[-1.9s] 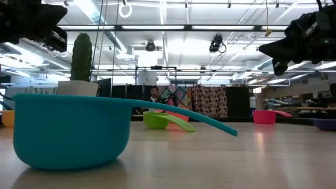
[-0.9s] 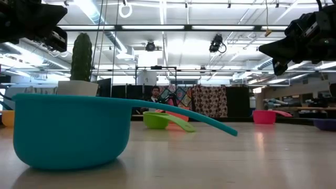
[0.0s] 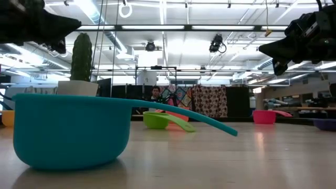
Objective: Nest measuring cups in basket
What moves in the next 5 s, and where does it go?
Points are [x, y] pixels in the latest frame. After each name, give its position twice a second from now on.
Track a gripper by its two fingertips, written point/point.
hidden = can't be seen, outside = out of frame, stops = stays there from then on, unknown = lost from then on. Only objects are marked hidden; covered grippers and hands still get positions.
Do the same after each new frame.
robot's left gripper: [81, 24]/[80, 24] [83, 22]/[83, 22] [83, 23]/[83, 23] [81, 13]/[81, 12] outside outside outside stops
robot's right gripper: [259, 49]/[259, 50] [259, 50]/[259, 50] [257, 47]/[257, 48] [260, 34]/[260, 34] [256, 21]/[255, 21] [245, 24]/[245, 24] [226, 34]/[225, 35] [191, 45]/[190, 47] [177, 79]/[176, 79] [179, 106]/[178, 104] [180, 109]/[179, 107]

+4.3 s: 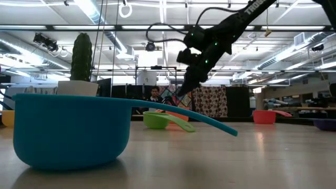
robot's right gripper: [178, 97]/[177, 96] [179, 109]/[179, 106] [181, 117]/[180, 114] [182, 118]/[182, 118] [185, 119]/[184, 119] [184, 110]/[182, 109] [186, 55]/[186, 55] [198, 21]/[198, 23] [206, 3]/[205, 5] outside outside

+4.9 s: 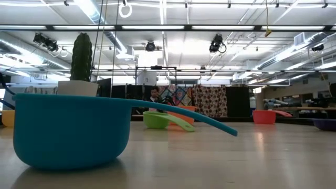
dark blue measuring cup: hidden hidden hidden hidden hidden hidden hidden hidden hidden [22, 33] [82, 45]
robot's left gripper: outside outside outside outside outside outside outside outside outside [17, 37]/[17, 37] [106, 56]/[106, 55]

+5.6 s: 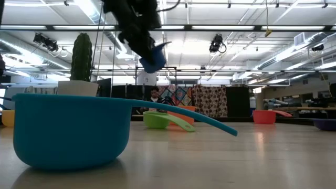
dark blue measuring cup: [153, 59] [178, 78] [179, 90] [179, 96] [179, 100] [178, 103] [177, 113] stops
robot's left gripper: [155, 65]/[155, 65] [181, 83]/[180, 83] [174, 98]/[174, 98] [170, 104]/[170, 104] [173, 109]/[170, 109] [174, 107]/[170, 108] [173, 106]/[169, 108] [168, 86]/[165, 87] [148, 89]/[149, 88] [147, 99]/[149, 98] [149, 99]/[149, 99]
robot's right gripper: outside outside outside outside outside outside outside outside [204, 20]/[207, 25] [201, 55]/[201, 55] [210, 74]/[211, 74]

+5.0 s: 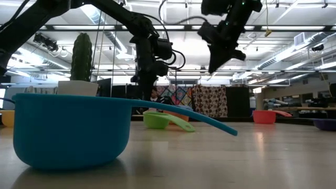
robot's left gripper: [149, 99]/[149, 99] [147, 102]/[147, 102] [148, 115]/[148, 115] [151, 116]/[151, 116] [151, 116]/[151, 116] [150, 116]/[150, 116] [157, 115]/[157, 115] [165, 114]/[165, 114] [167, 114]/[167, 114] [150, 101]/[150, 100] [144, 76]/[144, 75]
robot's right gripper: [210, 74]/[211, 74] [211, 101]/[211, 101] [201, 110]/[201, 110] [189, 106]/[189, 106] [194, 99]/[194, 99] [199, 110]/[199, 110] [194, 111]/[194, 111] [188, 108]/[188, 108] [183, 106]/[183, 106] [198, 83]/[198, 83] [229, 65]/[229, 66]

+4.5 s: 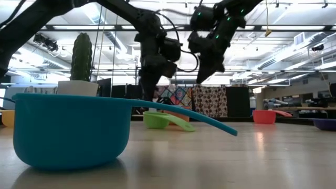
pink-red measuring cup: [266, 117] [266, 117] [266, 117] [266, 117] [266, 117] [266, 117] [266, 117] [266, 117] [266, 117] [263, 112] [251, 89]
robot's left gripper: [150, 101]/[150, 100] [144, 76]/[144, 75] [141, 63]/[141, 63] stops
robot's right gripper: [198, 83]/[198, 83] [229, 65]/[229, 66] [242, 73]/[244, 73] [251, 89]/[256, 89] [259, 105]/[262, 103] [259, 110]/[262, 109] [255, 111]/[259, 111] [255, 111]/[259, 111] [256, 114]/[259, 114] [258, 114]/[258, 114] [259, 92]/[260, 92]

